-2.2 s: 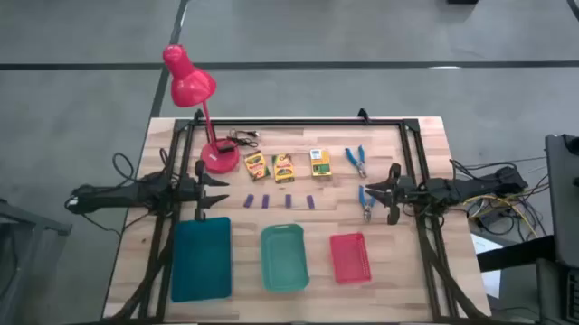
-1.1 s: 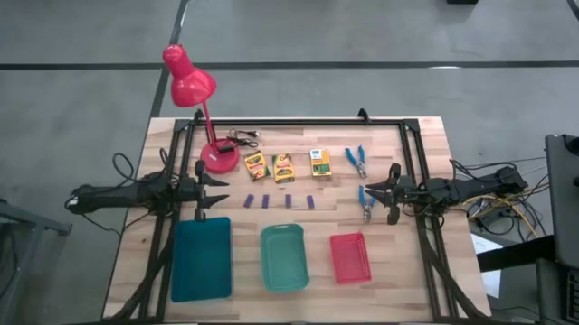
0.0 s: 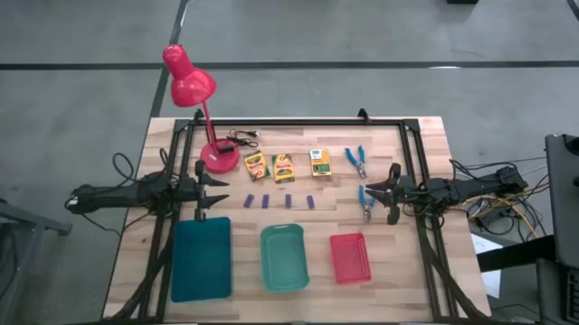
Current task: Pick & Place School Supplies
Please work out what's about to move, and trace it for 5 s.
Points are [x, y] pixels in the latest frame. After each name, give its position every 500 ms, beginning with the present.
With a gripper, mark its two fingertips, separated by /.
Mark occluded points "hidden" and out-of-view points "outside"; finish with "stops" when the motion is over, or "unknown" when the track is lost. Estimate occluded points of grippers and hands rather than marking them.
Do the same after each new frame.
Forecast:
robot's left gripper: [232, 188]/[231, 198] [232, 188]/[231, 198] [232, 188]/[231, 198] [232, 188]/[231, 198] [232, 188]/[231, 198] [232, 188]/[231, 197] [232, 187]/[231, 196] [229, 187]/[229, 196] [231, 184]/[231, 192] [236, 184]/[238, 191] [245, 182]/[249, 188]

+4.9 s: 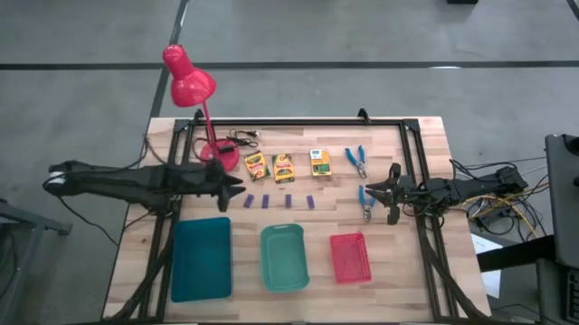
robot's left gripper: [243, 182]/[246, 189] [247, 170]/[253, 172] [245, 165]/[252, 168] [250, 168]/[256, 175] [251, 168]/[255, 176] [256, 171]/[260, 179] [250, 163]/[257, 168] [243, 170]/[250, 171] [242, 169]/[249, 169] [237, 174]/[244, 174] [238, 178]/[245, 178]
robot's right gripper: [365, 191]/[365, 187] [365, 191]/[365, 187] [365, 191]/[365, 187] [365, 191]/[365, 187] [365, 191]/[365, 187] [365, 187]/[366, 184] [369, 177]/[369, 174] [371, 171]/[371, 170] [364, 167]/[364, 166] [338, 151]/[340, 150] [302, 152]/[303, 151]

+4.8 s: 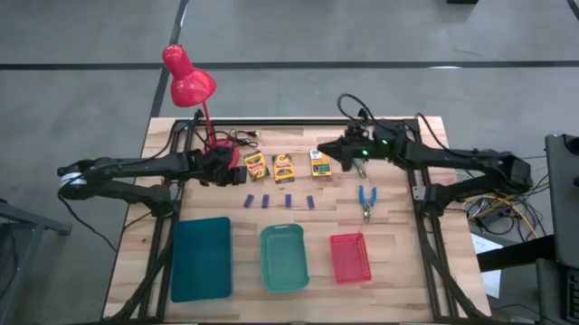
yellow crayon box: [283, 168] [283, 168] [283, 168] [283, 168] [283, 168] [283, 168] [283, 168] [283, 168] [284, 167] [280, 154] [278, 147]
robot's left gripper: [238, 180]/[245, 180] [239, 173]/[245, 173] [241, 173]/[247, 172] [242, 172]/[248, 171] [254, 163]/[259, 166] [261, 166]/[264, 173] [260, 159]/[263, 167] [278, 161]/[280, 169] [280, 165]/[282, 173] [275, 149]/[279, 156] [273, 133]/[278, 140]
robot's right gripper: [316, 147]/[316, 146] [279, 153]/[280, 152] [264, 156]/[266, 155] [265, 145]/[266, 143] [293, 147]/[294, 145] stops

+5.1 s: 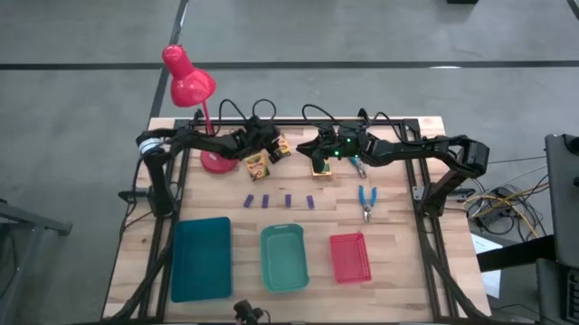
yellow crayon box: [257, 165] [257, 165] [257, 165] [261, 167] [271, 172] [281, 176] stops
robot's left gripper: [274, 132]/[279, 138] [257, 145]/[262, 152] [255, 157]/[259, 164] [257, 164]/[261, 171] [268, 179]/[270, 187] [278, 175]/[281, 182] [280, 165]/[283, 173] [274, 158]/[279, 163] [270, 172]/[276, 175] [265, 177]/[272, 180] [263, 178]/[270, 180]
robot's right gripper: [297, 148]/[297, 146] [297, 149]/[298, 147] [297, 149]/[298, 147] [297, 149]/[298, 147] [298, 150]/[299, 149] [296, 156]/[297, 154] [297, 162]/[298, 160] [298, 165]/[299, 163] [290, 170]/[291, 168] [287, 176]/[288, 174] [286, 178]/[288, 176]

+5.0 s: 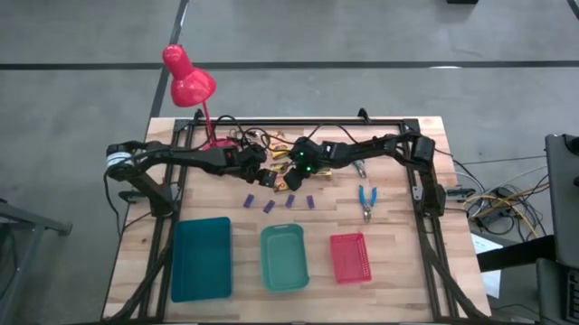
robot's left gripper: [263, 178]/[270, 180] [264, 178]/[271, 180] [267, 179]/[274, 180] [270, 180]/[276, 182] [273, 180]/[280, 181] [277, 180]/[284, 181] stops
robot's right gripper: [286, 178]/[288, 176] [290, 178]/[292, 177] [292, 179]/[294, 177] [294, 179]/[295, 177] [294, 179]/[296, 178] [294, 179]/[296, 177] [294, 179]/[296, 177] [294, 179]/[296, 177] [293, 178]/[295, 176] [296, 173]/[298, 171] [304, 154]/[306, 153]

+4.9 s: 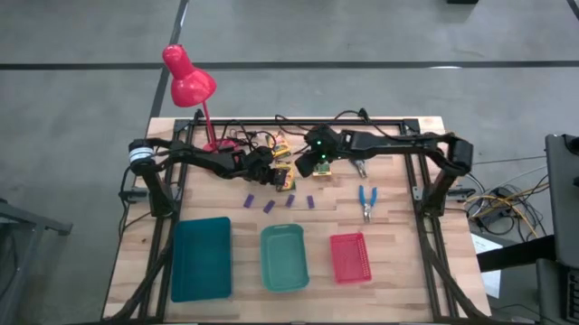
yellow crayon box: [285, 177] [285, 177] [288, 173] [299, 181] stops
robot's left gripper: [280, 180]/[282, 180] [280, 179]/[283, 179] [283, 176]/[286, 176] [290, 154]/[291, 154] [286, 147]/[286, 148] [282, 162]/[283, 163] [284, 161]/[285, 162] [281, 158]/[282, 158] [288, 161]/[290, 163] [284, 166]/[288, 170] [279, 172]/[284, 172]
robot's right gripper: [301, 157]/[303, 155] [314, 154]/[315, 152] [322, 155]/[323, 152] [322, 155]/[323, 153] [322, 157]/[323, 154] [311, 183]/[313, 181] [304, 185]/[306, 183] stops

